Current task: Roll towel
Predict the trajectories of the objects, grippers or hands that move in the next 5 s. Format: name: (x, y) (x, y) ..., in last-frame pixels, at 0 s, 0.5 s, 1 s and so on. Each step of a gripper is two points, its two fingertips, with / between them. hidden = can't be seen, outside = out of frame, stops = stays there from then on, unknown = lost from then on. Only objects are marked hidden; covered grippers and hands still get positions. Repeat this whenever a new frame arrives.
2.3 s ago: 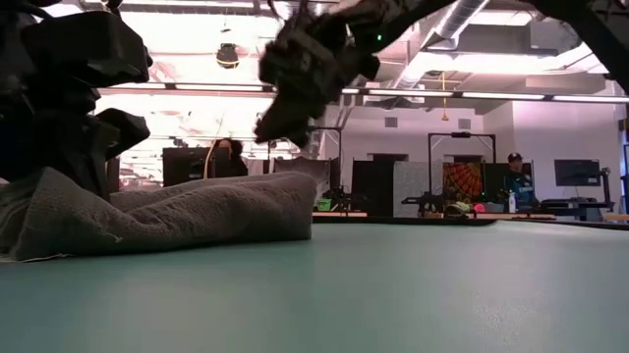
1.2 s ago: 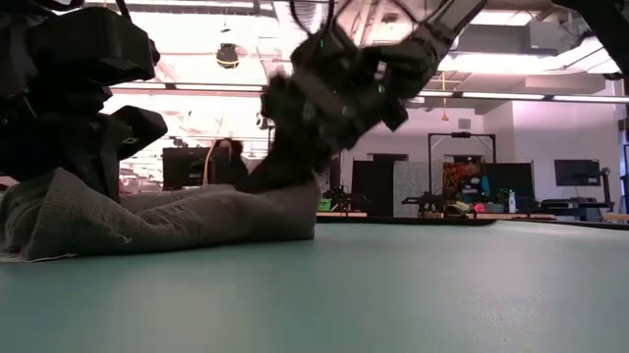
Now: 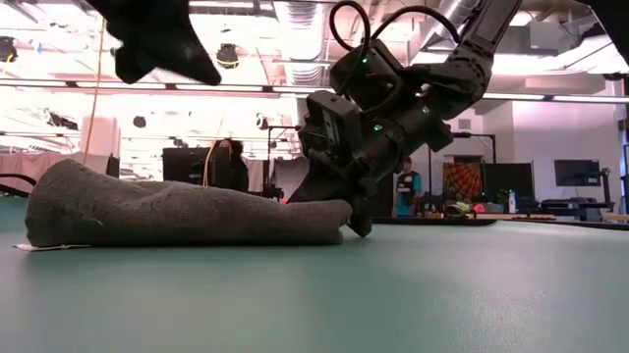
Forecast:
grey towel: (183, 212) (183, 212) (195, 210) (201, 210) (201, 211) stops
robot's left gripper: (223, 78)/(223, 78) (148, 143)/(148, 143) (51, 233)/(51, 233) (125, 228)/(125, 228) (123, 122)/(123, 122) (167, 160)/(167, 160) (142, 192)/(142, 192) (141, 194)/(141, 194) (156, 138)/(156, 138) outside outside
robot's right gripper: (292, 256)/(292, 256) (288, 251)/(288, 251) (288, 251)/(288, 251) (288, 251)/(288, 251) (288, 251)/(288, 251) (287, 250)/(288, 251) (287, 251)/(288, 252) (279, 217)/(282, 221) (287, 119)/(289, 124) outside outside

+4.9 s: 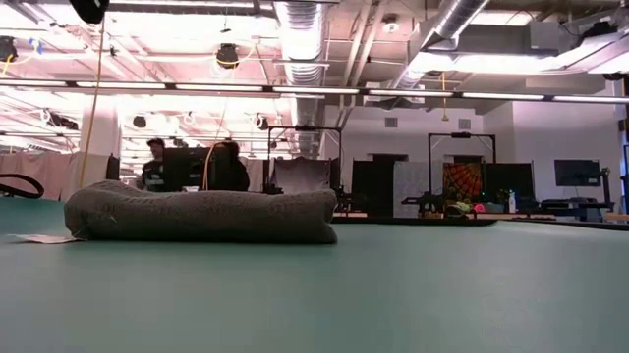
robot's left gripper: outside outside (114, 23)/(114, 23) (114, 84)/(114, 84) (101, 76)/(101, 76) (86, 77)/(86, 77) (87, 77)/(87, 77) (58, 66)/(58, 66) stops
robot's right gripper: outside (507, 8)/(503, 15) (493, 69)/(490, 74) (490, 94)/(488, 98) (490, 96)/(488, 99) (520, 72)/(514, 78) stops

